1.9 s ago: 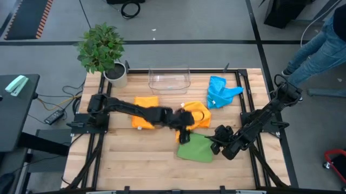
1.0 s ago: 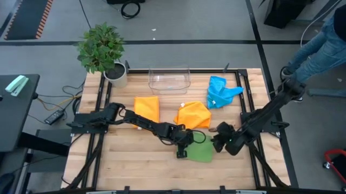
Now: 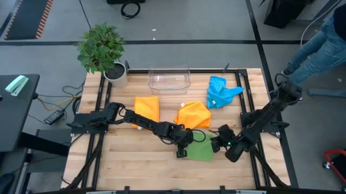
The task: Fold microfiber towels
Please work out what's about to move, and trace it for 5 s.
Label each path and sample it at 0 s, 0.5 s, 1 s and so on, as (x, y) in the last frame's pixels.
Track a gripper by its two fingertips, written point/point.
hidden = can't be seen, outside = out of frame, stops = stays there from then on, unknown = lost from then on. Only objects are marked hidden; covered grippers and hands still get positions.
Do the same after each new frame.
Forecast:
robot's left gripper: (187, 144)/(187, 145) (187, 144)/(187, 144) (187, 143)/(187, 144) (187, 143)/(187, 143) (188, 143)/(188, 143) (189, 142)/(189, 144) (201, 161)/(197, 169) (211, 159)/(209, 168) (208, 156)/(207, 164) (206, 158)/(206, 160) (213, 156)/(213, 157)
robot's right gripper: (211, 138)/(211, 138) (204, 159)/(204, 159) (209, 162)/(209, 162) (209, 162)/(209, 162) (211, 156)/(211, 156) (211, 158)/(211, 158) (215, 153)/(215, 153) (228, 145)/(228, 145) stops

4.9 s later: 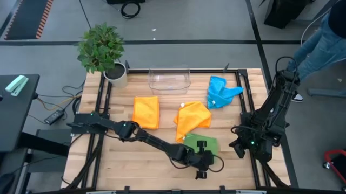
green microfiber towel: (200, 147) (191, 148) (163, 127) (159, 128) (157, 128) (152, 122) (148, 117) (144, 112) stops
robot's left gripper: (212, 158)/(212, 159) (200, 137)/(200, 138) (176, 117)/(176, 118) (162, 120)/(163, 120) (157, 120)/(157, 120) (144, 100)/(144, 100) (137, 100)/(138, 100) (134, 96)/(139, 96) (143, 98)/(145, 106) (158, 96)/(157, 104) (156, 95)/(155, 103)
robot's right gripper: (229, 145)/(229, 145) (227, 143)/(227, 143) (224, 142)/(224, 142) (223, 143)/(223, 143) (217, 135)/(217, 135) (212, 124)/(212, 124) (211, 121)/(211, 121) (211, 124)/(211, 124) (211, 126)/(211, 126) stops

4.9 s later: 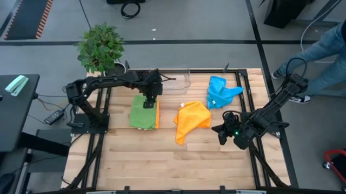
robot's left gripper: (157, 95)/(156, 102) (155, 100)/(154, 107) (154, 100)/(154, 103) (153, 103)/(153, 103) (156, 100)/(156, 101) (154, 98)/(154, 98) (155, 100)/(155, 100) (154, 101)/(154, 102) (150, 104)/(149, 104) (153, 103)/(152, 103) (146, 102)/(146, 102)
robot's right gripper: (212, 128)/(212, 128) (212, 128)/(212, 128) (212, 128)/(212, 128) (212, 128)/(212, 128) (212, 128)/(212, 128) (212, 128)/(212, 128) (212, 127)/(212, 127) (212, 127)/(212, 127) (212, 126)/(212, 126) (210, 125)/(210, 125) (178, 122)/(180, 120)

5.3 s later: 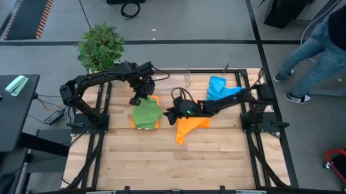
robot's left gripper: (147, 99)/(147, 99) (147, 97)/(147, 97) (149, 94)/(149, 94) (148, 94)/(148, 94) (146, 98)/(146, 98) (154, 99)/(153, 99) (155, 100)/(154, 102) (150, 90)/(149, 97) (138, 107)/(138, 111) (138, 119)/(138, 119) (144, 118)/(143, 118)
robot's right gripper: (164, 113)/(167, 109) (158, 111)/(162, 107) (157, 111)/(159, 109) (153, 112)/(153, 112) (144, 119)/(145, 119) (149, 122)/(149, 122) (152, 123)/(153, 123) (159, 120)/(164, 117) (153, 108)/(154, 107) (156, 101)/(156, 101) (155, 99)/(155, 99)

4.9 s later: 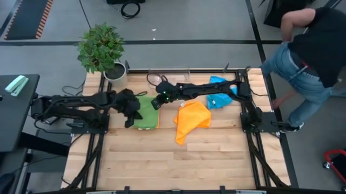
blue microfiber towel: (221, 93) (221, 93) (221, 93) (221, 93) (220, 94) (215, 99) (203, 115) stops
robot's left gripper: (142, 119)/(142, 120) (154, 109)/(153, 110) (160, 116)/(159, 122) (161, 116)/(160, 123) (160, 116)/(160, 123) (166, 115)/(163, 124) (189, 116)/(187, 125) (191, 122)/(192, 130) (194, 118)/(196, 126) (199, 123)/(200, 131) (200, 124)/(201, 131)
robot's right gripper: (155, 100)/(155, 100) (187, 109)/(188, 108) (207, 104)/(214, 102) (212, 104)/(217, 102) (216, 101)/(216, 101) (205, 105)/(205, 105) (207, 112)/(207, 112) (207, 103)/(207, 103) (208, 108)/(208, 108) stops

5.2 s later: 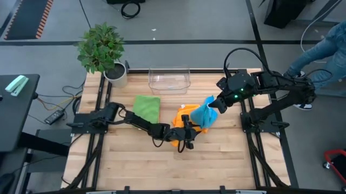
blue microfiber towel: (204, 114) (205, 114) (199, 114) (189, 120) (173, 150) (171, 164) (176, 146) (182, 132) (190, 133) (198, 134) (202, 135)
robot's left gripper: (200, 125)/(201, 131) (201, 126)/(201, 127) (193, 111)/(193, 112) (170, 111)/(170, 111) (142, 161)/(142, 161) (144, 177)/(144, 177) (155, 140)/(155, 140) (150, 147)/(150, 147) outside (170, 150)/(170, 150) (169, 159)/(169, 159)
robot's right gripper: (209, 107)/(209, 107) (209, 107)/(209, 107) (224, 119)/(224, 119) (210, 126)/(210, 126) (201, 176)/(201, 176) (203, 189)/(203, 189) (202, 146)/(202, 146) (214, 158)/(214, 158) outside (219, 150)/(219, 150) (224, 163)/(224, 163)

